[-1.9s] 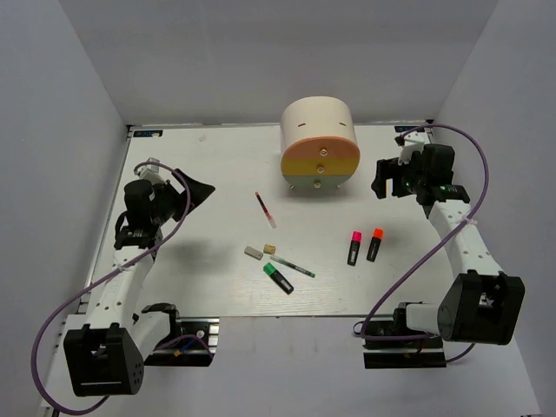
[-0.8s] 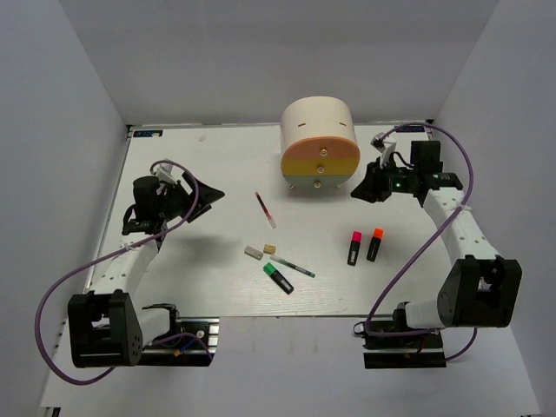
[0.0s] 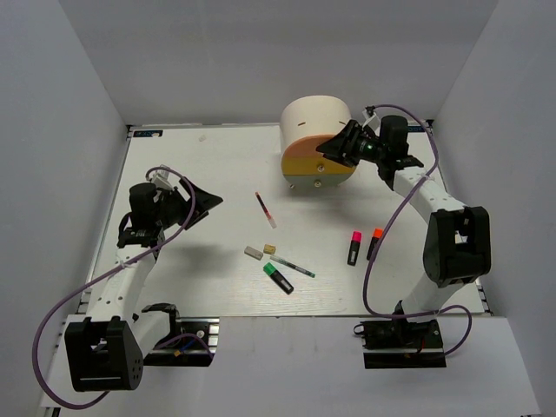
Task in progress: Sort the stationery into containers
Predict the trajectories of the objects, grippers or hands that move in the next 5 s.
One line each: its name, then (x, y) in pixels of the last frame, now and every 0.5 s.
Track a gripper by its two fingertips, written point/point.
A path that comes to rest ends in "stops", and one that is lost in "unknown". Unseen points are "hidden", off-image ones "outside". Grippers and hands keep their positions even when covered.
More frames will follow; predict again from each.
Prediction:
robot's left gripper: (207, 211)/(220, 199) (207, 211)/(220, 199) (210, 212)/(222, 199) (224, 210)/(236, 198) (228, 211)/(241, 199) (228, 212)/(241, 200) (229, 213)/(242, 201) (229, 213)/(242, 201) (233, 215)/(246, 203) (244, 205)/(260, 193) (259, 207)/(269, 202)
robot's right gripper: (317, 148)/(323, 154) (315, 149)/(318, 152) (318, 158)/(319, 160) (317, 163)/(322, 169) (315, 157)/(319, 164) (313, 149)/(317, 156) (313, 150)/(315, 154) (314, 154)/(316, 158) (313, 159)/(319, 170) (315, 170)/(321, 177) (330, 191)/(333, 190)

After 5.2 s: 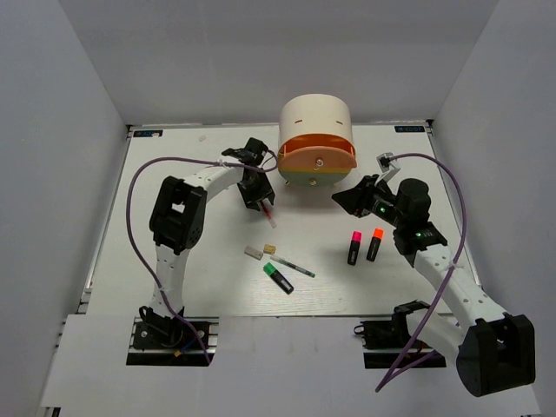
red pen: (266, 209) (260, 215) (263, 186) (288, 129) (318, 117) (328, 121) (328, 123) hidden hidden hidden hidden
robot's left gripper: (259, 209)/(270, 204) (259, 212)/(261, 211) (262, 178)/(263, 178) (284, 119)/(285, 119) (317, 117)/(318, 117) (328, 119)/(329, 119) (327, 122)/(328, 122) (320, 124)/(334, 127) (313, 119)/(332, 122) (259, 152)/(272, 150) (225, 238)/(241, 226)
robot's right gripper: (333, 194)/(336, 194) (338, 193)/(343, 192) (342, 201)/(342, 201) (342, 210)/(342, 210) (342, 215)/(342, 215) (342, 215)/(342, 215) (343, 216)/(343, 216) (343, 218)/(343, 218) (343, 218)/(343, 218) (323, 240)/(326, 231) (297, 265)/(297, 251)

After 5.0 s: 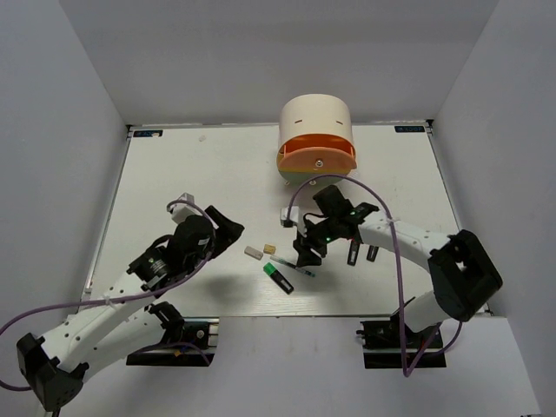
green pen: (293, 266) (293, 266) (294, 253) (293, 223) (294, 152) (317, 121) (324, 132) (317, 143) (318, 143) hidden hidden
robot's left gripper: (225, 238)/(241, 226) (219, 253)/(234, 238) (216, 259)/(230, 244) (225, 261)/(240, 246) (229, 260)/(243, 246) stops
robot's right gripper: (297, 265)/(297, 251) (286, 269)/(290, 255) (288, 259)/(288, 258) (282, 222)/(282, 222) (282, 139)/(283, 139) (309, 116)/(309, 116) (315, 129)/(315, 128) (314, 144)/(317, 132) (321, 133)/(321, 132) (318, 152)/(318, 152) (324, 157)/(324, 157)

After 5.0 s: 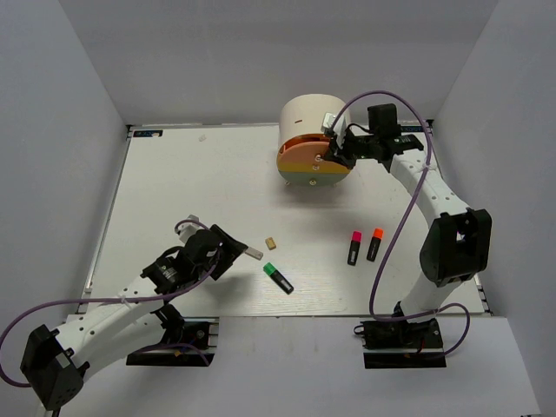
robot's right gripper: (324, 157)/(324, 157) (326, 146)/(326, 146) (324, 158)/(324, 157) (317, 207)/(331, 199) (314, 179)/(325, 185) (311, 165)/(318, 171) (311, 162)/(316, 168) (312, 165)/(315, 169) (315, 176)/(317, 179) (315, 178)/(318, 182) (312, 183)/(319, 192)

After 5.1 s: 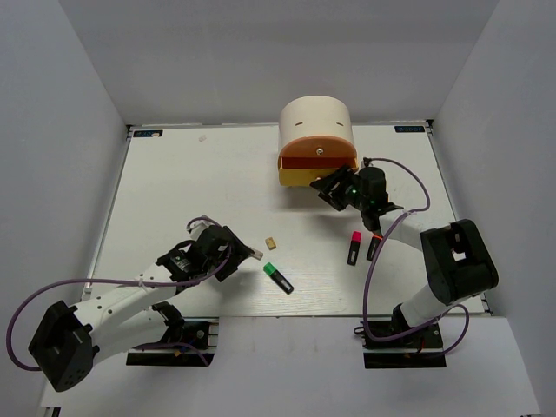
green-capped highlighter: (279, 278) (279, 278) (279, 278) (279, 278) (279, 278) (282, 273) (293, 235) (305, 167) (308, 147) (306, 149) (307, 153)
robot's left gripper: (236, 266)/(252, 252) (247, 263)/(266, 251) (261, 259)/(274, 252) (264, 272)/(280, 263) (265, 279)/(279, 270) (271, 273)/(278, 269) (287, 232)/(294, 229) (296, 158)/(304, 155) (297, 140)/(306, 138) (296, 141)/(304, 140) (295, 145)/(304, 143)
robot's right gripper: (312, 183)/(320, 193) (314, 199)/(323, 208) (319, 195)/(329, 197) (321, 197)/(333, 194) (326, 195)/(337, 190) (329, 194)/(340, 190) (343, 186)/(345, 185) (357, 179)/(357, 179) (362, 183)/(362, 183) stops

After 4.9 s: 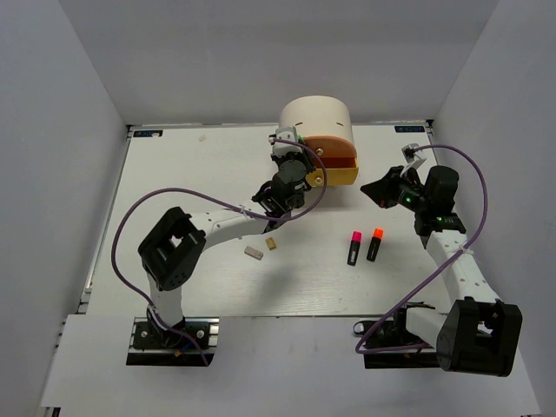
green-capped highlighter: (307, 153) hidden (309, 164) stops
orange-capped highlighter: (374, 245) (374, 245) (374, 245) (374, 245) (374, 245) (374, 244) (370, 233) (347, 176) (322, 147) (298, 152) (294, 150)
robot's left gripper: (295, 145)/(304, 143) (292, 144)/(309, 140) (268, 156)/(293, 149) (249, 221)/(258, 218) (250, 235)/(264, 228) (248, 238)/(262, 230) (246, 241)/(261, 232) (245, 241)/(260, 233) (244, 242)/(258, 233) (242, 243)/(257, 234) (240, 245)/(254, 236)
robot's right gripper: (362, 187)/(362, 187) (360, 189)/(362, 189) (363, 203)/(376, 203) (371, 218)/(379, 218) (378, 233)/(391, 235) (370, 234)/(384, 236) (367, 233)/(374, 233) (342, 157)/(347, 153) (314, 143)/(315, 136) (287, 153)/(287, 145) (284, 149)/(285, 141)

